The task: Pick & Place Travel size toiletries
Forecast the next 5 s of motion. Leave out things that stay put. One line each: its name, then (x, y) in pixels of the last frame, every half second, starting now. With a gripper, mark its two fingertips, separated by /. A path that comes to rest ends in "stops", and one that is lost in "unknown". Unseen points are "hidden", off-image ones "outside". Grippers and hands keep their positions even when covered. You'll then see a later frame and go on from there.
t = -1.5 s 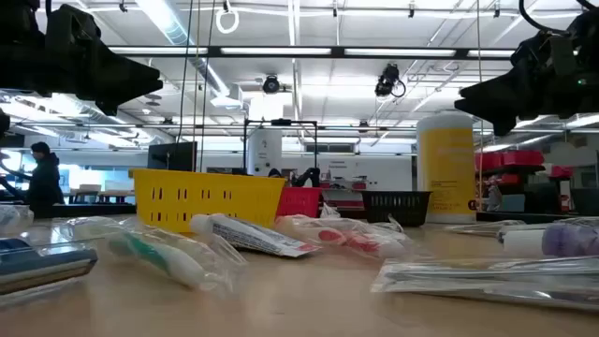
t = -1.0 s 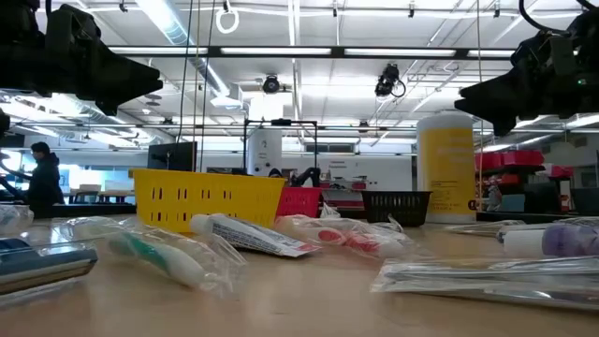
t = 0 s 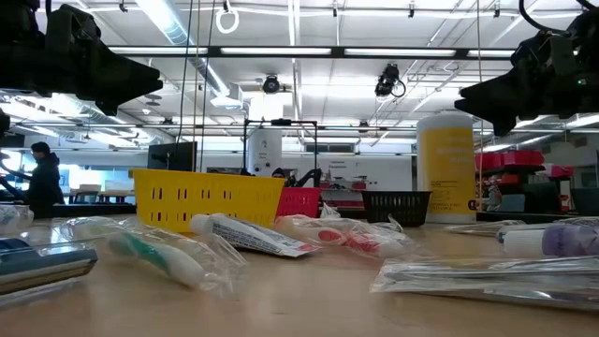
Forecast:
robot's left gripper: (162, 86)/(159, 77) (162, 86)/(159, 77) (162, 85)/(159, 77) (163, 80)/(160, 71) (163, 75)/(161, 62) (166, 42)/(161, 27) (203, 50)/(203, 36) (168, 76)/(171, 57) (47, 119)/(57, 102) outside outside
robot's right gripper: (460, 95)/(455, 106) (460, 95)/(455, 106) (460, 95)/(455, 106) (460, 95)/(455, 106) (460, 71)/(455, 81) (467, 41)/(460, 56) (460, 29)/(450, 46) (412, 44)/(399, 65) (381, 67)/(367, 87) (368, 78)/(361, 91) (367, 74)/(360, 85)

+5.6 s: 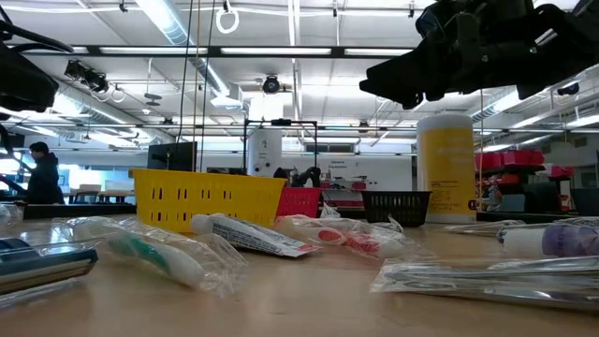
wrapped white and blue toothbrush: (4, 218) (4, 218) (13, 219) (30, 190) (49, 140) (191, 127) (180, 148) (173, 167) (168, 178) stops
robot's left gripper: outside outside outside outside (54, 127)/(54, 127) (213, 112)/(214, 112) (190, 138)/(190, 138) (183, 172)/(184, 171) (219, 145)/(226, 140) (223, 71)/(226, 64) (208, 75)/(209, 65)

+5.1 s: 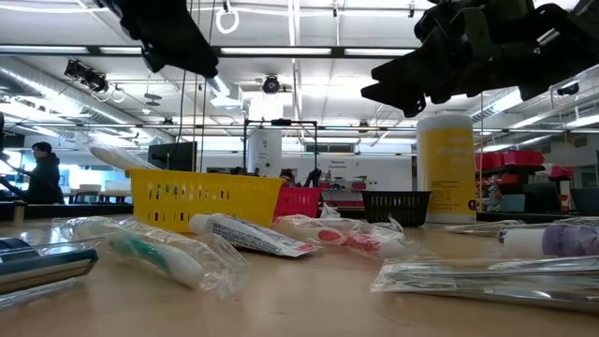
white toothpaste tube: (251, 235) (251, 235) (251, 235) (251, 235) (251, 235) (251, 235) (252, 235) (254, 235) (256, 235) (258, 217) (261, 195)
yellow plastic basket: (205, 201) (205, 201) (205, 201) (205, 201) (205, 201) (205, 201) (195, 200) stops
robot's left gripper: (216, 72)/(216, 62) (236, 90)/(233, 77) (254, 113)/(245, 97) (257, 112)/(244, 97) (256, 114)/(237, 92) (240, 183)/(213, 171) (226, 213)/(201, 216) (233, 194)/(205, 194) (227, 234)/(194, 242) (209, 239)/(197, 241) (208, 208)/(200, 211)
robot's right gripper: (372, 74)/(362, 92) (386, 80)/(371, 101) (396, 130)/(382, 148) (384, 140)/(373, 159) (384, 140)/(373, 157) (382, 133)/(370, 153) (381, 135)/(371, 152) (382, 135)/(370, 153) (384, 144)/(373, 159) (388, 149)/(376, 165) (387, 150)/(376, 165)

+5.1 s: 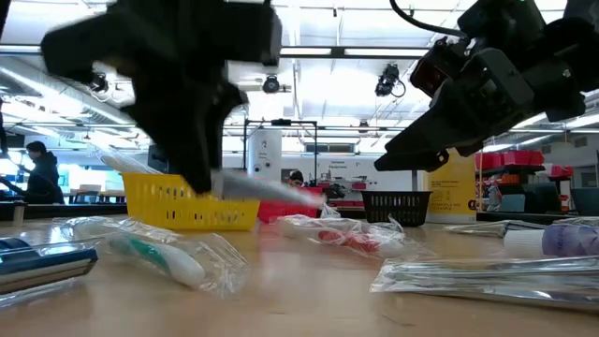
white toothpaste tube: (261, 190) (229, 102) (195, 163) hidden hidden hidden hidden hidden hidden hidden hidden
small white packet: (385, 227) (385, 227) (385, 227) (385, 227) (385, 227) (385, 227) (385, 227) (385, 227) (387, 230) (386, 230) (364, 205)
robot's left gripper: (212, 183)/(205, 186) (197, 99)/(194, 100) (171, 165)/(172, 168) (168, 196)/(170, 198) (175, 197)/(178, 198) (214, 135)/(217, 134) (228, 92)/(227, 85) (219, 102)/(217, 96) (221, 98)/(220, 92) stops
robot's right gripper: (388, 151)/(377, 167) (397, 169)/(386, 182) (396, 168)/(385, 182) (393, 162)/(382, 177) (393, 163)/(382, 178) (411, 154)/(393, 174) (383, 142)/(372, 160) (371, 211)/(366, 219) (377, 242)/(371, 242) (381, 254)/(378, 253) (373, 226)/(372, 226)

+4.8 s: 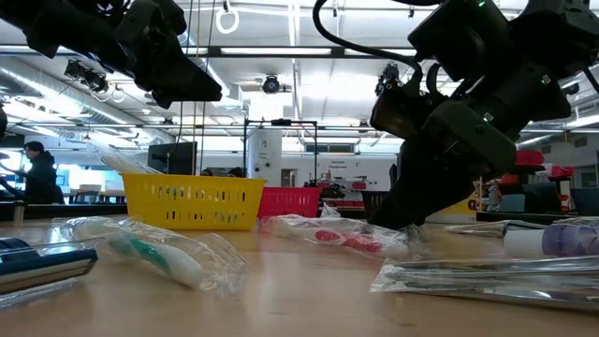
small white packet: (386, 229) (331, 169) (299, 132) hidden hidden hidden hidden hidden hidden hidden hidden
red plastic basket: (286, 204) (286, 204) (290, 204) (298, 204) (306, 204) (310, 204) stops
robot's right gripper: (379, 251)/(377, 250) (328, 147)/(329, 148) (290, 143)/(292, 143) (290, 188)/(292, 188) (295, 197)/(298, 196) (294, 196)/(300, 195) (294, 161)/(301, 162) (344, 130)/(342, 137) (386, 125)/(380, 138) (483, 93)/(453, 125) outside/(561, 224)

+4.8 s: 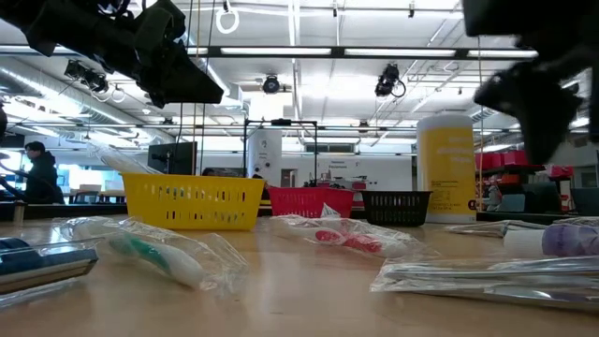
wrapped dark blue razor: (547, 234) (545, 234) (543, 235) (492, 205) (407, 155) (378, 139) hidden hidden hidden hidden hidden
robot's left gripper: (221, 99)/(223, 93) (222, 99)/(223, 92) (221, 99)/(223, 92) (222, 99)/(223, 92) (221, 99)/(223, 92) (222, 98)/(223, 92) (221, 99)/(223, 93) (221, 99)/(223, 93) (222, 98)/(224, 92) (222, 98)/(224, 90) (217, 59)/(210, 44)
robot's right gripper: (597, 153)/(539, 170) outside/(548, 251) (590, 266)/(559, 259) (571, 259)/(558, 257) (405, 163)/(403, 163) (380, 155)/(383, 156) (397, 196)/(400, 196) (399, 208)/(404, 209) (387, 197)/(398, 198) (369, 145)/(377, 151) (366, 104)/(365, 115)

